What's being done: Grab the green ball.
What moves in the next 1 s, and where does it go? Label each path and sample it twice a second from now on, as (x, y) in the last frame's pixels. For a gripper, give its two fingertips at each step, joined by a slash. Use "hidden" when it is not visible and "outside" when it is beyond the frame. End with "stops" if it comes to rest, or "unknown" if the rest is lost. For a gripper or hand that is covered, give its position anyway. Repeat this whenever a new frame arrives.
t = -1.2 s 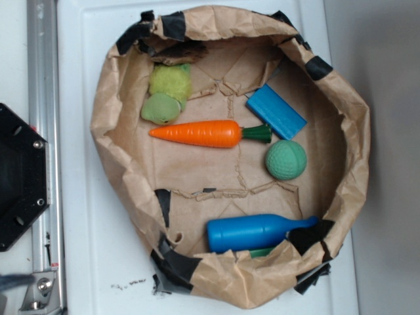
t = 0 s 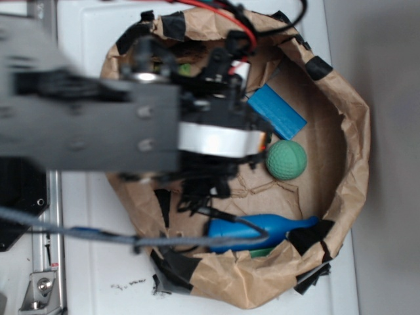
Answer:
black robot gripper: (213, 82)/(194, 184) (256, 102)/(237, 189) (283, 121)/(267, 197)

